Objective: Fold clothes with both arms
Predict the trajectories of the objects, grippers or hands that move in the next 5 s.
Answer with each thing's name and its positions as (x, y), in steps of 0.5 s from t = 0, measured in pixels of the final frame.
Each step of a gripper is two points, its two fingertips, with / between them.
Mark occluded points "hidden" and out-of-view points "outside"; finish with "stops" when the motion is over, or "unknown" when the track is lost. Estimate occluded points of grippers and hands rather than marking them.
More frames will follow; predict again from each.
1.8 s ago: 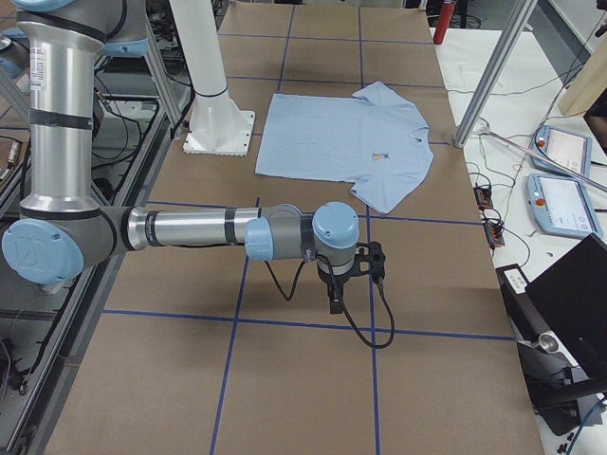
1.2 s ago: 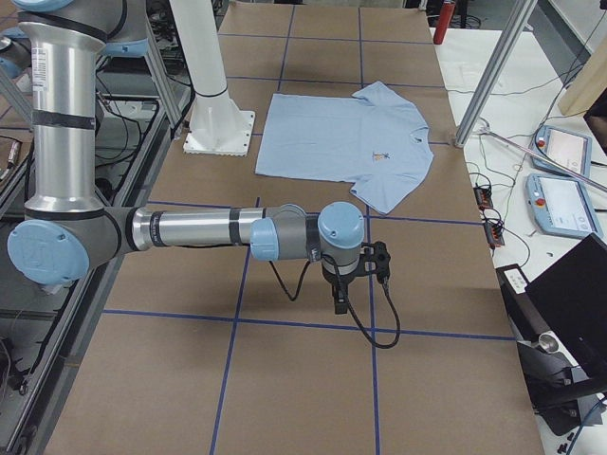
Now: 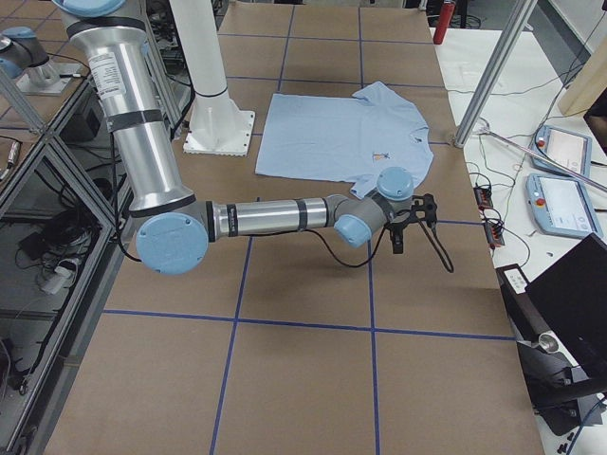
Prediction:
robot's left gripper: outside/(372, 5) (379, 1)/(374, 8) (379, 1)/(374, 8) (378, 0)/(373, 7) (377, 0)/(372, 7) (377, 0)/(372, 7) (377, 1)/(372, 8) (377, 0)/(372, 7) (377, 0)/(372, 7) (378, 1)/(374, 8) (384, 16)/(382, 22)
robot's right gripper: (393, 221)/(396, 248) (387, 203)/(390, 227) (385, 197)/(388, 219) (382, 203)/(385, 222) (383, 205)/(385, 219) (384, 206)/(385, 208) (385, 190)/(385, 190) (384, 160)/(384, 160) (396, 148)/(397, 148) (396, 142)/(398, 152) (388, 139)/(389, 155)

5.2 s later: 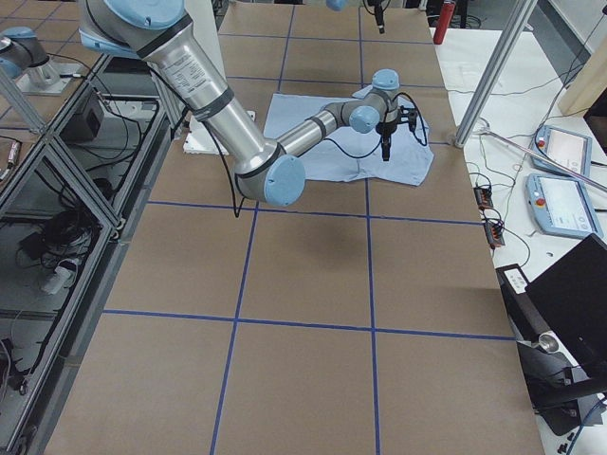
robot's left gripper: (382, 29)/(382, 35) (375, 65)/(379, 72) (379, 76)/(384, 84) (380, 77)/(384, 86) (381, 77)/(384, 86) (379, 78)/(382, 86) (378, 78)/(381, 87) (378, 80)/(381, 87) (379, 82)/(381, 87) (380, 85)/(380, 85) (382, 88)/(382, 88)

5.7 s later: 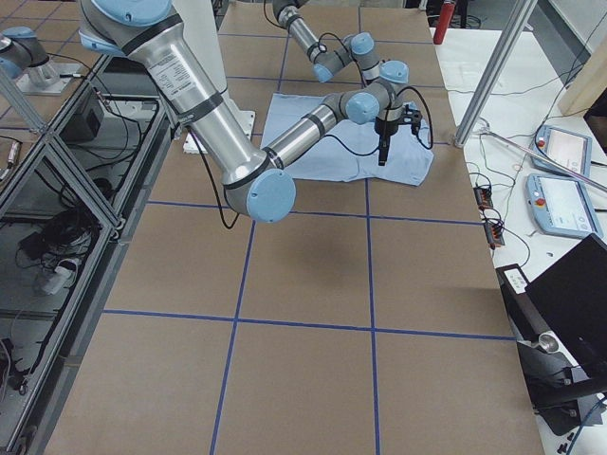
robot's left gripper: (389, 114)/(390, 114) (384, 118)/(387, 123) (391, 109)/(396, 117) (404, 100)/(409, 110) (410, 101)/(416, 110) (412, 103)/(415, 111) (417, 105)/(417, 105) (423, 96)/(423, 97) (422, 92)/(425, 98) (419, 91)/(422, 102) (399, 93)/(400, 101)
robot's right gripper: (382, 147)/(381, 165) (382, 149)/(381, 167) (381, 149)/(380, 167) (381, 150)/(380, 167) (382, 152)/(380, 169) (382, 153)/(380, 170) (382, 153)/(380, 170) (382, 152)/(380, 170) (382, 153)/(381, 170) (382, 151)/(380, 169) (369, 147)/(367, 165)

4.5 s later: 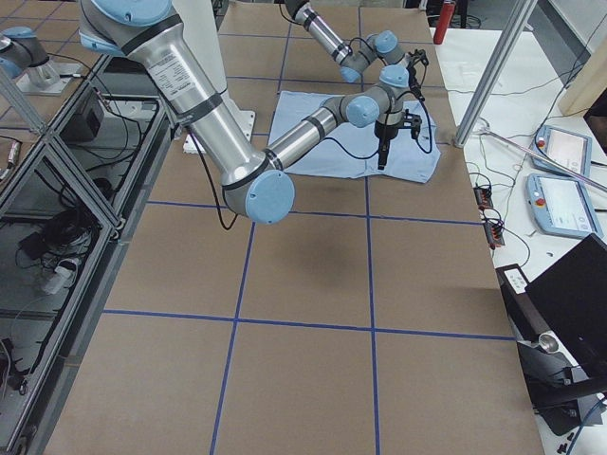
robot's left gripper: (419, 90)/(423, 102) (400, 93)/(401, 101) (376, 79)/(375, 86) (353, 65)/(350, 73) (346, 64)/(341, 72) (345, 66)/(341, 74) (346, 67)/(341, 75) (347, 68)/(343, 76) (349, 70)/(344, 78) (338, 69)/(334, 76) (308, 79)/(307, 87)
robot's right gripper: (382, 152)/(380, 169) (370, 147)/(368, 165) (337, 142)/(334, 161) (303, 141)/(299, 160) (275, 152)/(271, 169) (271, 157)/(267, 173) (271, 160)/(267, 175) (270, 165)/(268, 171) (270, 164)/(270, 165) (271, 155)/(271, 156) (273, 152)/(273, 153)

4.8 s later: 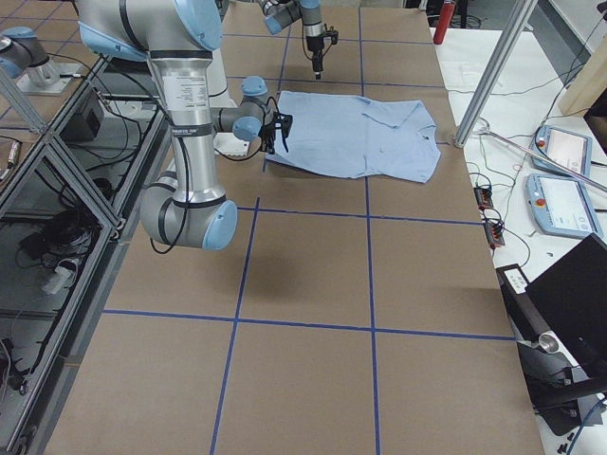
robot's left gripper: (322, 73)/(320, 80) (299, 84)/(298, 93) (294, 87)/(292, 97) (291, 88)/(289, 98) (287, 90)/(285, 100) (286, 93)/(285, 99) (285, 92)/(284, 96) (283, 92)/(282, 96) (282, 93)/(281, 97) (282, 96)/(282, 96) (281, 91)/(281, 92)

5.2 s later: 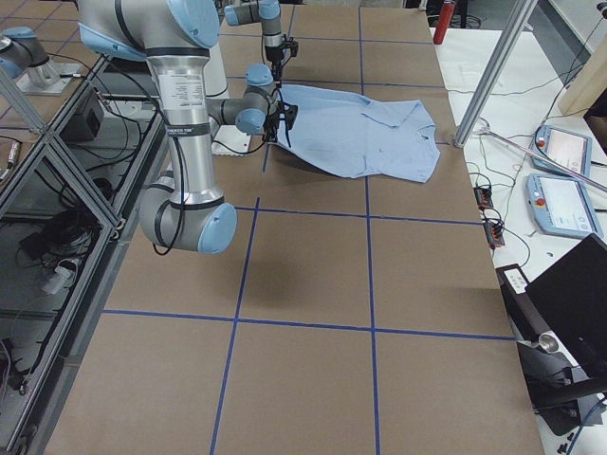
light blue t-shirt: (357, 134) (345, 134) (333, 134) (328, 134) (339, 137) (345, 138) (351, 139) (356, 139) stops
robot's left gripper: (279, 89)/(279, 89) (263, 82)/(263, 82) (250, 69)/(250, 69) (260, 70)/(260, 70) (306, 76)/(306, 76) (328, 75)/(328, 75) (356, 75)/(356, 75) (372, 84)/(372, 84) (381, 92)/(381, 93) (386, 90)/(386, 90) (386, 90)/(386, 91)
robot's right gripper: (275, 142)/(275, 142) (254, 136)/(254, 137) (241, 137)/(241, 137) (255, 140)/(255, 140) (302, 139)/(301, 140) (346, 141)/(345, 141) (368, 156)/(367, 156) (381, 156)/(381, 156) (386, 160)/(385, 160) stops

